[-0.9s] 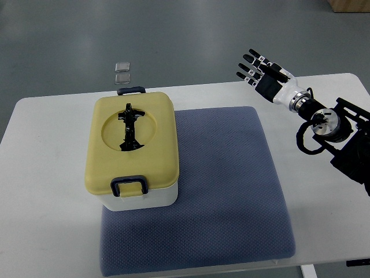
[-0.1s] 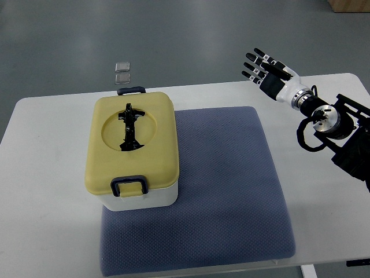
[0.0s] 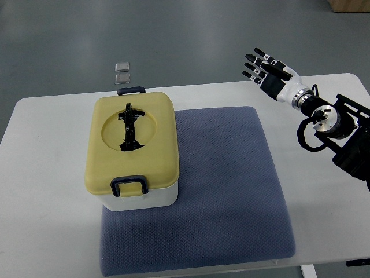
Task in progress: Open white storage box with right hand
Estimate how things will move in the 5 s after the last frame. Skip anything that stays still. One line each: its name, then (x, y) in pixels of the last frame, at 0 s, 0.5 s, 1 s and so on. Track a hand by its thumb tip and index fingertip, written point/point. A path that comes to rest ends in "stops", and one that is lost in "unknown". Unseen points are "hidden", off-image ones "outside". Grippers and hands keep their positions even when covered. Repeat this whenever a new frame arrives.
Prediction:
yellow lid with black handle: (132, 141) (132, 141) (132, 141) (132, 141) (132, 141) (132, 141) (132, 141) (132, 141) (133, 140) (132, 135) (152, 82)
white and black robot hand: (261, 64)/(256, 50) (249, 61)/(257, 47) (231, 71)/(243, 47) (209, 73)/(200, 26) (182, 91)/(142, 43) (164, 114)/(106, 93) (157, 120)/(102, 105) (150, 126)/(98, 118) (144, 123)/(107, 122) (135, 113)/(113, 114) (170, 51)/(150, 47)

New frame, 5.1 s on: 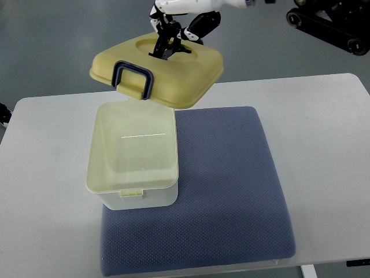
yellow lid with black handle: (157, 69) (259, 55) (271, 86) (267, 112) (239, 132) (231, 140) (233, 143) stops
white and black robot hand: (179, 35)/(161, 30) (271, 26)/(254, 21) (285, 64)/(270, 57) (282, 94)/(269, 87) (255, 112)/(241, 106) (240, 121)/(213, 108) (244, 119)/(208, 92) (244, 109)/(211, 71) (251, 91)/(227, 57) (260, 71)/(246, 47) (260, 77)/(241, 62)

